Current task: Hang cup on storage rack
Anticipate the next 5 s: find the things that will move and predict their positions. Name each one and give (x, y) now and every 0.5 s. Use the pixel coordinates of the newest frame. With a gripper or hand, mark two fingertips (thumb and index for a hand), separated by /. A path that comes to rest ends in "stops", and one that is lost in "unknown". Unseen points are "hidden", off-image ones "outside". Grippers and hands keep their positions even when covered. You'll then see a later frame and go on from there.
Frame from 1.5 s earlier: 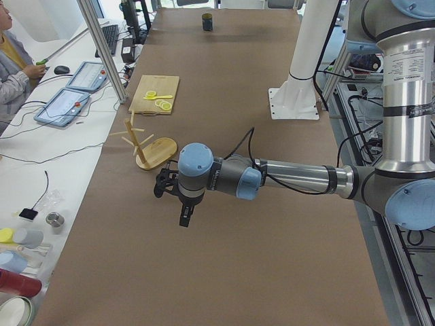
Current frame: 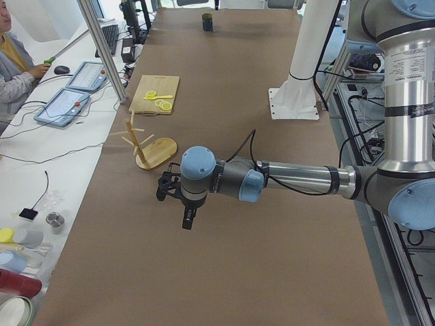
dark teal cup with yellow interior: (207, 22) (207, 22) (207, 22) (207, 22) (207, 22) (207, 22) (203, 24) (200, 28) (208, 43) (217, 60) (225, 75)
robot's right gripper: (216, 10)/(216, 4) (210, 10)/(211, 5) (207, 15)/(208, 10) (208, 18)/(209, 13) (209, 19)/(209, 15) (209, 20)/(209, 17) (205, 20)/(205, 19) (201, 25)/(201, 25) (206, 37)/(206, 37) (219, 54)/(219, 54) (227, 70)/(227, 70)

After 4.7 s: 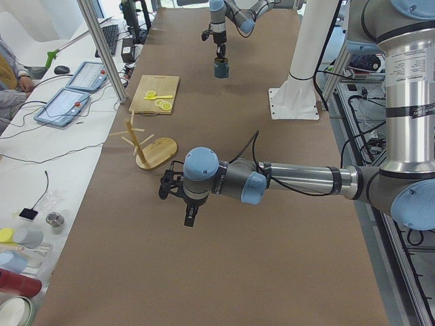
dark teal cup with yellow interior: (222, 68) (227, 80) (230, 88) (231, 94) stops
reacher tool with green handle: (75, 41) (75, 41) (75, 41) (75, 41) (74, 42) (74, 42) (75, 41) (75, 40) (82, 42) (86, 42) (88, 41)
hand on the right: (25, 89)/(31, 91) (25, 89)/(31, 91) (31, 80)/(38, 80) (39, 68)/(46, 67) (41, 68)/(47, 65) (42, 67)/(49, 63) (44, 64)/(51, 60) (46, 61)/(54, 58) (58, 60)/(66, 57) (67, 54)/(77, 52) (75, 48)/(88, 45)
robot's left gripper: (190, 221)/(196, 197) (191, 218)/(197, 194) (193, 216)/(199, 193) (192, 214)/(199, 191) (191, 214)/(199, 190) (190, 210)/(198, 187) (188, 179)/(201, 159) (194, 144)/(209, 128) (199, 124)/(214, 111) (208, 113)/(222, 102) (221, 107)/(234, 98)
robot's right gripper: (222, 62)/(222, 62) (230, 74)/(230, 74) (232, 85)/(232, 85) (233, 88)/(233, 88) (233, 89)/(234, 88) (231, 90)/(234, 85) (221, 77)/(227, 70) (214, 64)/(220, 57) (212, 57)/(217, 50) (210, 46)/(213, 39) (210, 38)/(212, 30)

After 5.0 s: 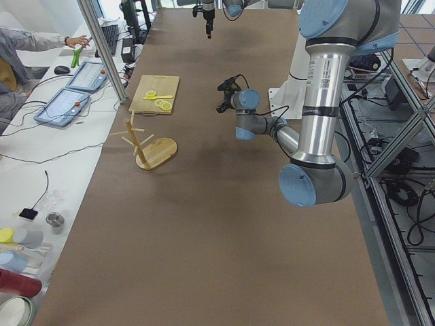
dark teal cup with yellow interior: (231, 95) (231, 95) (231, 95) (231, 95) (231, 95) (231, 95) (231, 95) (231, 94) (230, 92) (229, 89) (215, 88)
hand on the right: (75, 48)/(88, 45) (75, 50)/(87, 47) (74, 52)/(85, 49) (74, 55)/(83, 51) (66, 51)/(75, 47) (54, 59)/(61, 57) (38, 77)/(43, 78) (32, 84)/(36, 86) stops
robot's left gripper: (221, 107)/(234, 98) (230, 102)/(242, 94) (231, 102)/(242, 93) (232, 101)/(244, 93) (233, 101)/(242, 94) (233, 101)/(242, 95) (232, 101)/(241, 94) (231, 101)/(239, 95) (234, 99)/(236, 97) (234, 95)/(237, 93) (223, 92)/(225, 89)
robot's right gripper: (210, 38)/(212, 30) (211, 31)/(211, 24) stops

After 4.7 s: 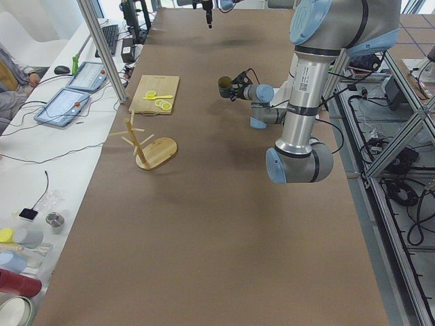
dark teal cup with yellow interior: (226, 87) (207, 88) (189, 90) (174, 92) (160, 95) (151, 97) (146, 98) (142, 100) (139, 103) (137, 106) (135, 107)
robot's left gripper: (231, 93)/(234, 91) (215, 92)/(217, 89) (195, 95)/(197, 92) (176, 99)/(177, 95) (169, 99)/(169, 95) (162, 98)/(161, 94) (155, 98)/(153, 95) (151, 101)/(149, 98) (149, 104)/(146, 101) (148, 107)/(145, 105) (144, 108)/(141, 107)

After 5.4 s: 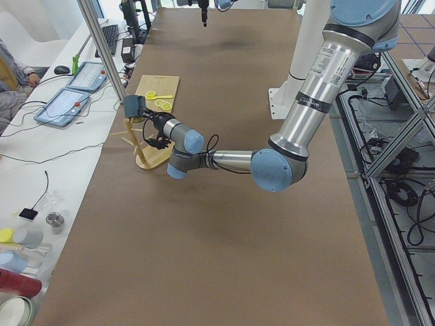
dark teal cup with yellow interior: (134, 108) (134, 110) (135, 112) (135, 114) stops
hand on the right: (31, 84)/(35, 87) outside outside outside outside (40, 76)/(44, 75) outside outside outside outside outside
robot's left gripper: (144, 109)/(141, 108) (144, 112)/(141, 111) (145, 114)/(141, 113) (145, 115)/(142, 114) (147, 116)/(141, 114) (155, 118)/(140, 114) (163, 122)/(150, 114) (167, 139)/(163, 123) (165, 154)/(169, 134) (158, 174)/(165, 153) (146, 190)/(153, 169)

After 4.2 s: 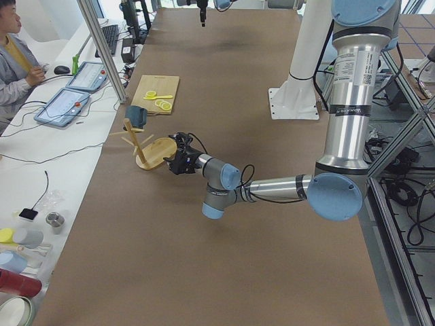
hand on the right: outside outside (48, 56)/(53, 60) (79, 38)/(87, 38) (104, 24)/(114, 21) (105, 25)/(115, 23) stops
robot's left gripper: (164, 159)/(170, 139) (154, 181)/(161, 160) (143, 191)/(149, 171) (137, 196)/(144, 176) (145, 204)/(151, 183) (157, 205)/(163, 183) (179, 216)/(183, 195) (199, 228)/(201, 205) (203, 229)/(204, 207) (205, 231)/(206, 208) (206, 239)/(210, 217)
robot's right gripper: (204, 27)/(205, 20) (204, 26)/(205, 20) (204, 26)/(205, 19) (205, 27)/(206, 20) (206, 27)/(207, 20) (206, 27)/(207, 20) (207, 25)/(208, 18) (208, 19)/(209, 13) (213, 14)/(213, 7) (217, 13)/(217, 7) (217, 13)/(217, 7)

